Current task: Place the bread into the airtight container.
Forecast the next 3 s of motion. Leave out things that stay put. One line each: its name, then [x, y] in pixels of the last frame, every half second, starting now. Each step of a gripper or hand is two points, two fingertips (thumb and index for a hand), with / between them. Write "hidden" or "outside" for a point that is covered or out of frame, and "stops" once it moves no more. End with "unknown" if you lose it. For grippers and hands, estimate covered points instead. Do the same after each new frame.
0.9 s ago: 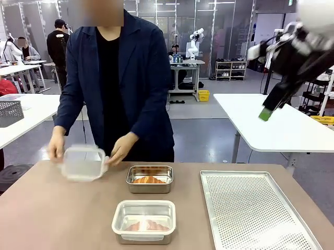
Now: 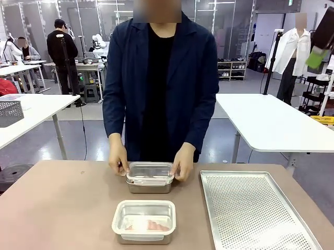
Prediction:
human hand on the left: [128, 171]/[123, 174] [127, 173]/[122, 178] [131, 172]/[118, 181] [152, 179]/[141, 188] [137, 176]/[129, 190] [125, 171]/[120, 183] [111, 158]/[106, 160]
human hand on the right: [172, 174]/[176, 178] [171, 176]/[176, 182] [170, 173]/[172, 185] [149, 175]/[158, 187] [161, 176]/[164, 189] [172, 168]/[176, 181] [192, 136]/[191, 139]
robot's right gripper: outside/[311, 66] outside/[312, 54] stops

